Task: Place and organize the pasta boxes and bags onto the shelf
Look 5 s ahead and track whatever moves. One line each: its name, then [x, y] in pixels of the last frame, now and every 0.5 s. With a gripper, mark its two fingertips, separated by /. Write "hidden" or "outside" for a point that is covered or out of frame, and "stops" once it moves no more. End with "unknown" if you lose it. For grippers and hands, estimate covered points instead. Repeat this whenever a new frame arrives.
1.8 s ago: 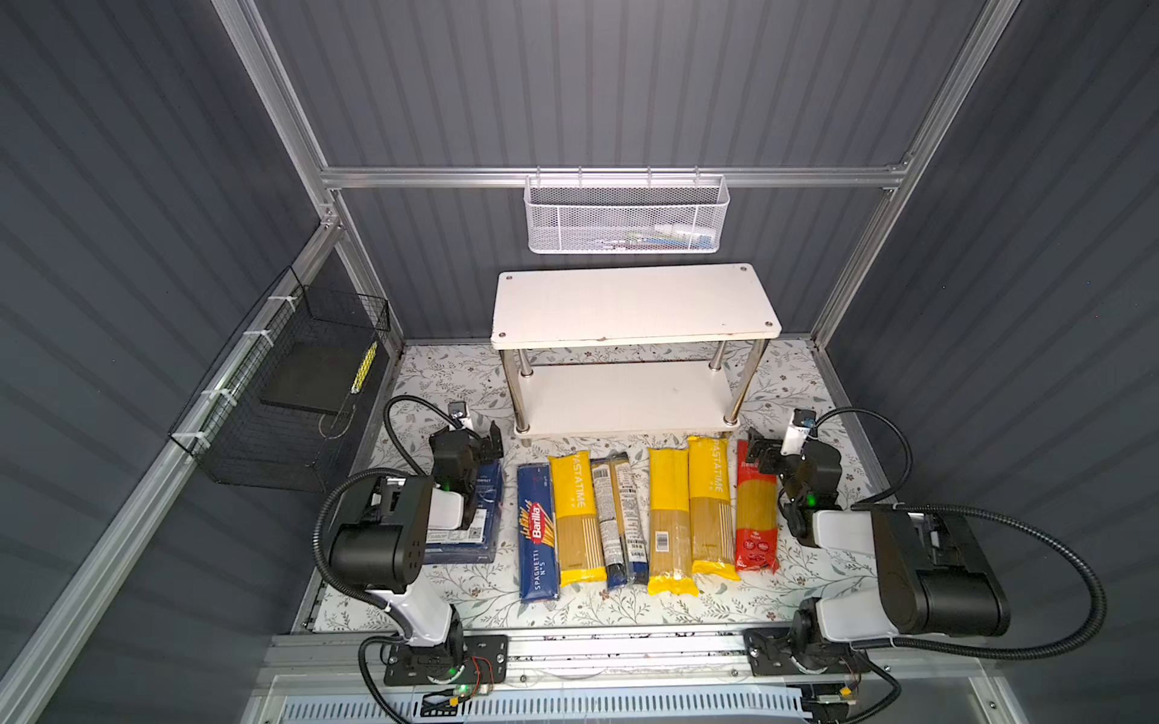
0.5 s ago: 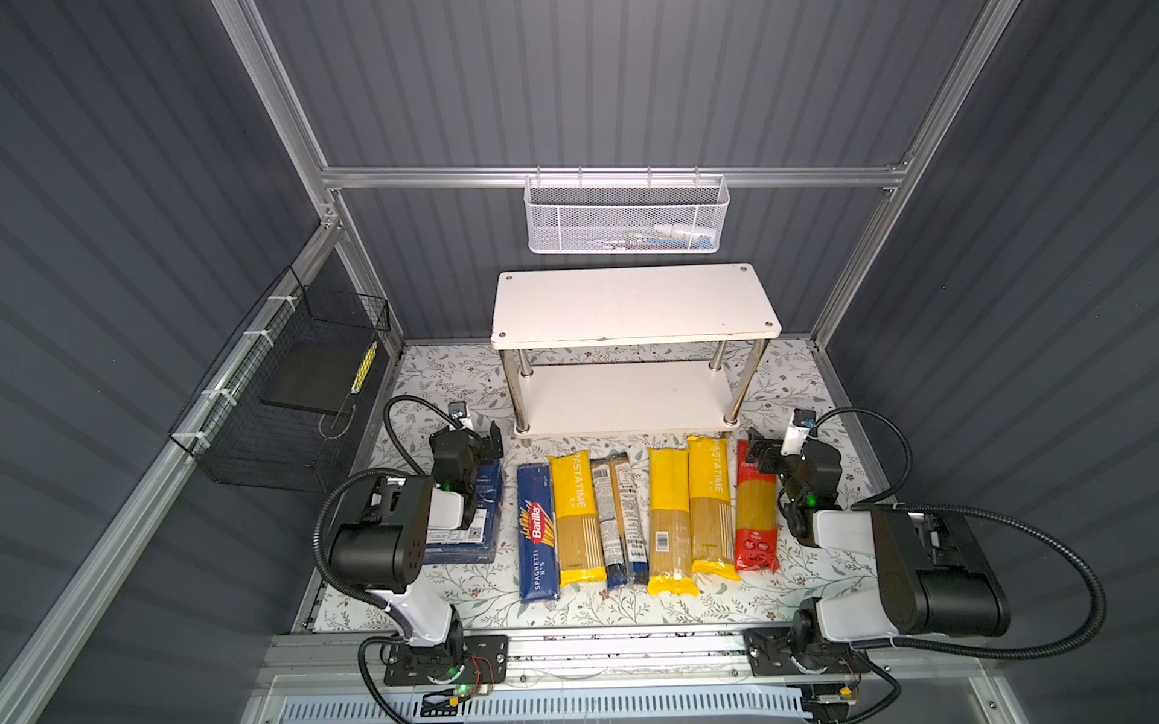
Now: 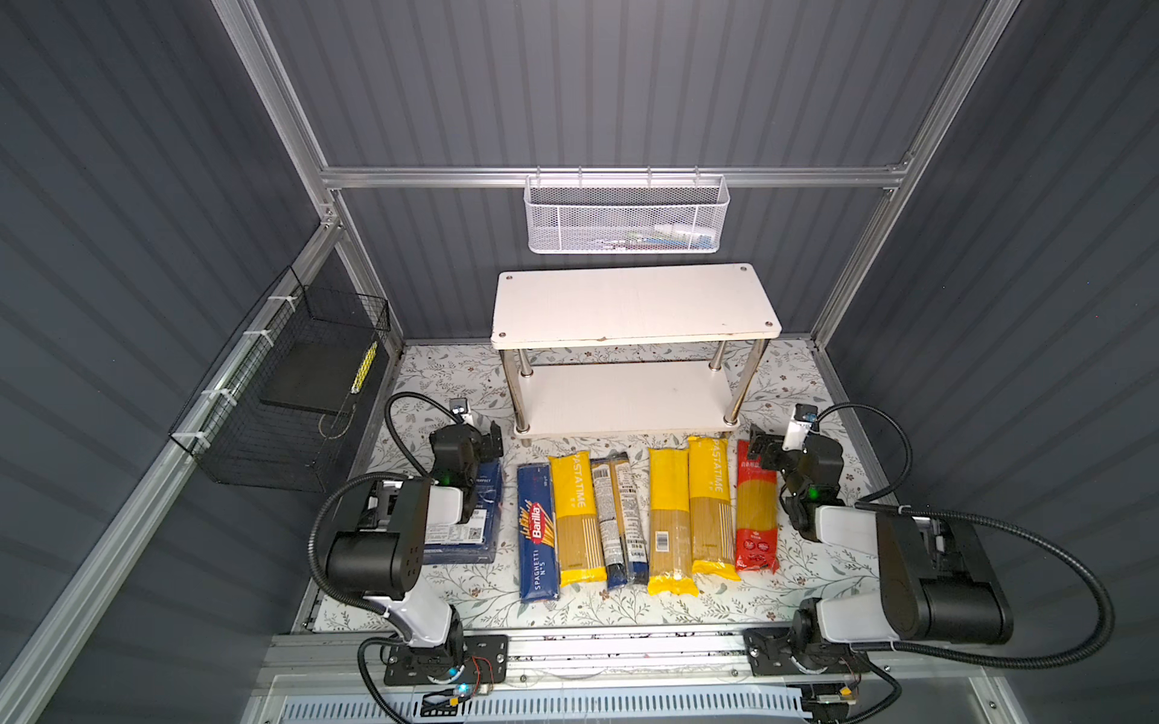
robot's left gripper: [448, 427]/[491, 424] [444, 399]/[490, 392] [474, 436]/[515, 428] [483, 459]/[523, 450] [495, 462]/[532, 456] stops
robot's right gripper: [752, 427]/[795, 431] [759, 410]/[805, 419] [745, 472]/[792, 485] [740, 494]/[786, 510] [740, 501]/[786, 515] [737, 497]/[783, 509] [736, 501]/[782, 512] [734, 505]/[780, 515] [737, 504]/[776, 513] stops

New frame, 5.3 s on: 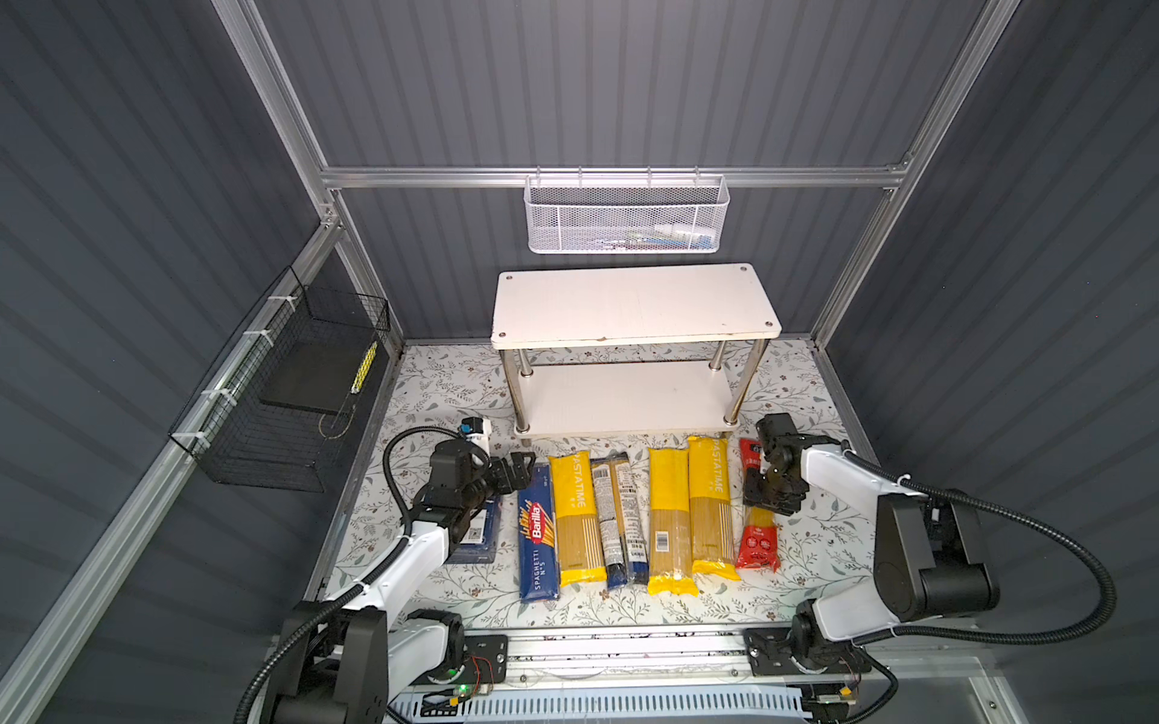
red spaghetti bag: [759, 503] [759, 503] [759, 503] [762, 499] [767, 493] [780, 460] [806, 407] [809, 366] [806, 311] [778, 285] [764, 282]
robot's right gripper: [747, 504]/[769, 509] [753, 505]/[766, 509] [752, 505]/[764, 509] [755, 500]/[766, 504] [757, 492]/[768, 497] [771, 459]/[781, 465] [795, 409]/[805, 415] [796, 369]/[805, 375] [791, 315]/[797, 322] [764, 285]/[771, 291] [750, 285]/[757, 290]

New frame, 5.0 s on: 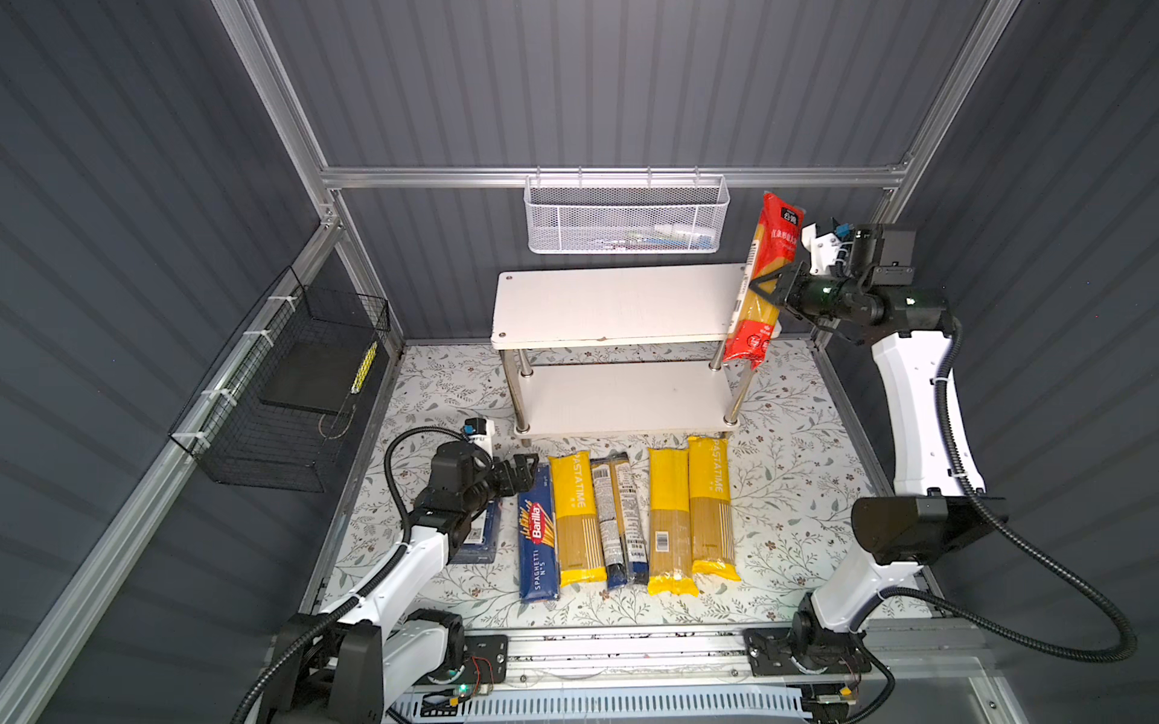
red spaghetti bag: [764, 282] [765, 279] [754, 291] [742, 305] stops
robot's right gripper: [750, 285]/[757, 290] [750, 283]/[758, 289] [743, 285]/[755, 291] [741, 274]/[763, 283] [757, 305]/[793, 311] [754, 378]/[791, 382] [730, 381]/[764, 384] [721, 375]/[755, 377] [710, 373]/[744, 374] [706, 375]/[741, 375] [716, 418]/[753, 417]

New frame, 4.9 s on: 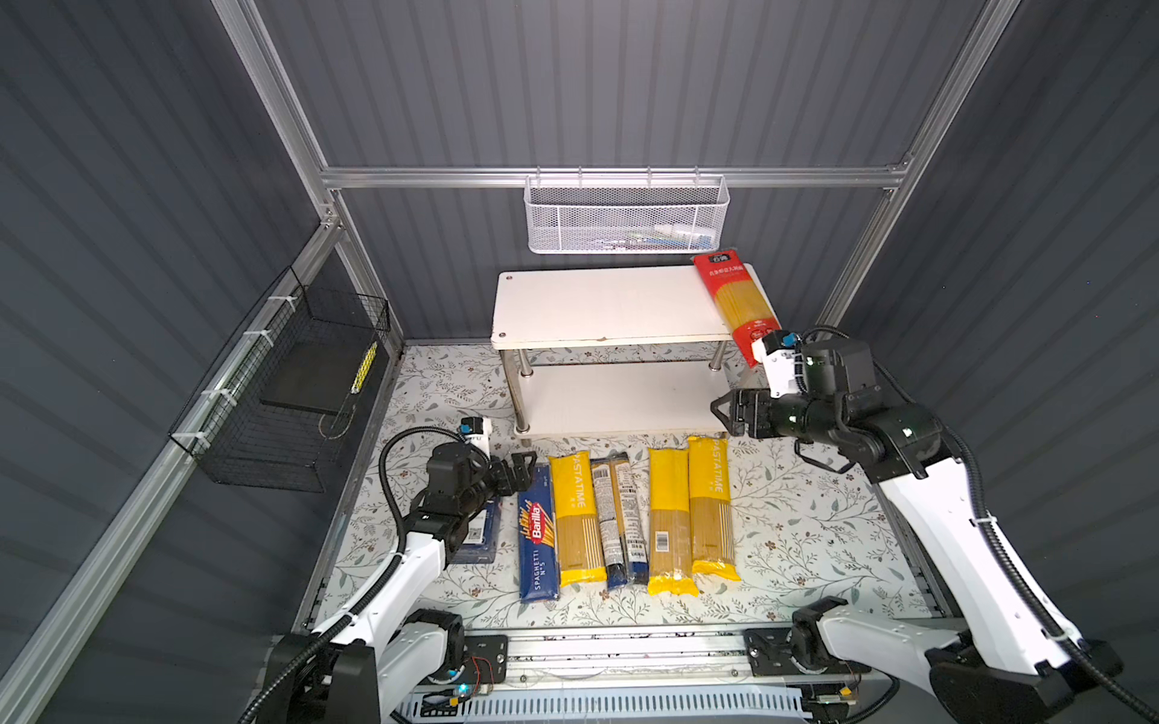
robot's right gripper: [712, 408]/[749, 406] [714, 459]/[752, 462] [708, 481]/[746, 487] [704, 491]/[744, 500] [696, 500]/[739, 506] [694, 502]/[738, 506] [691, 505]/[736, 508] [690, 505]/[736, 508] [696, 509]/[741, 514] stops

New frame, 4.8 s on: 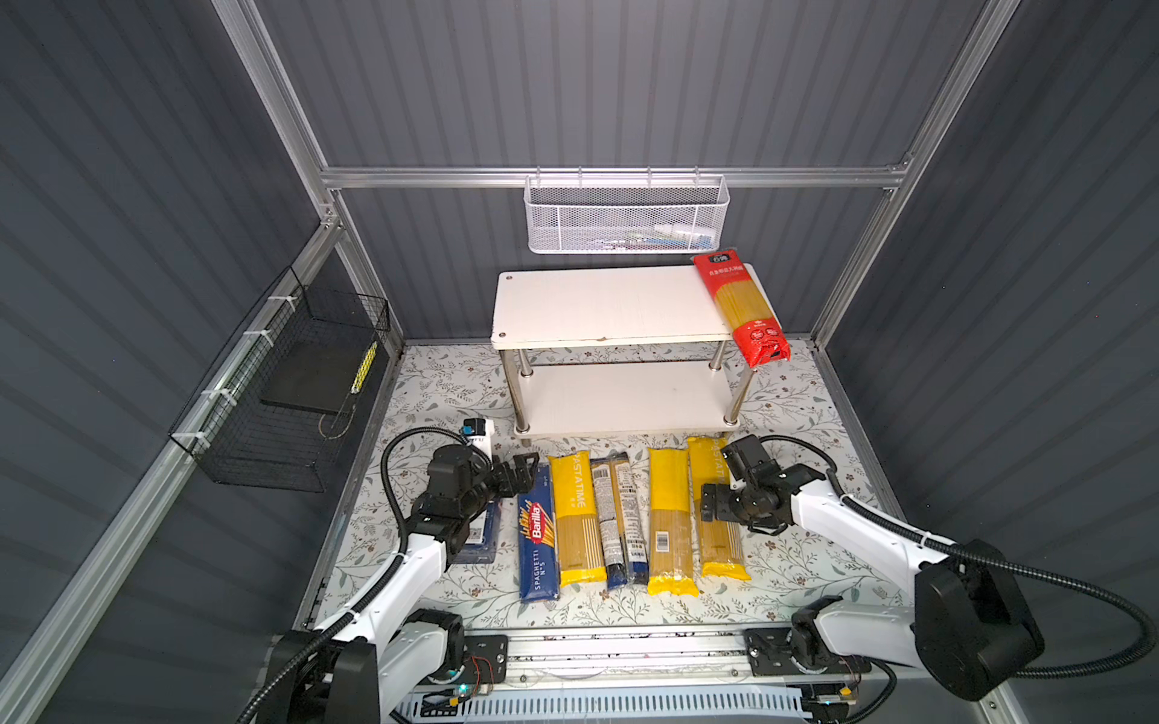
robot's right gripper: [703, 509]/[748, 515] [697, 513]/[741, 517] [696, 517]/[740, 520] [693, 511]/[738, 515] [696, 510]/[738, 514] [699, 510]/[734, 513] [702, 510]/[731, 513] [704, 510]/[730, 513] stops

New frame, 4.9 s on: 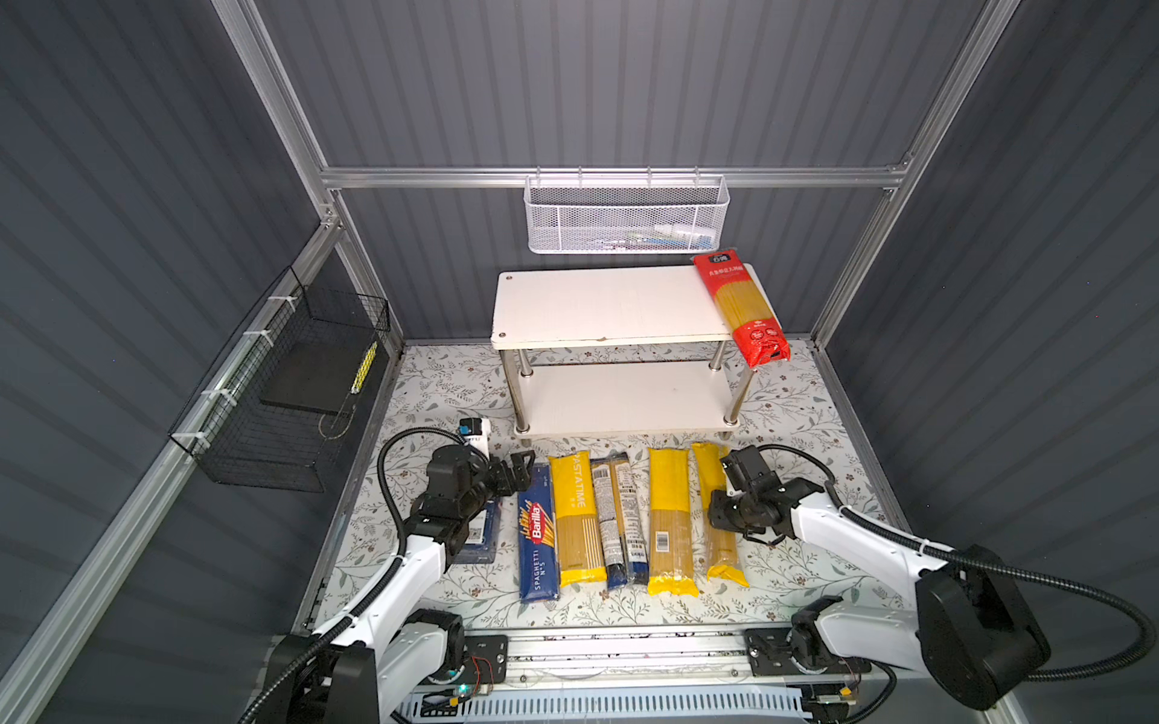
yellow spaghetti bag: [719, 512] [717, 512] [716, 512] [705, 512] [681, 499] [660, 489] [656, 480] [658, 463] [661, 440] [674, 392] [693, 339]
robot's right gripper: [710, 515]/[723, 517] [712, 514]/[724, 516] [708, 515]/[719, 517] [699, 515]/[709, 516] [671, 505]/[681, 504] [650, 490]/[660, 488] [649, 486]/[659, 483] [649, 467]/[659, 463] [655, 448]/[665, 445] [668, 401]/[679, 399] [687, 347]/[698, 346]

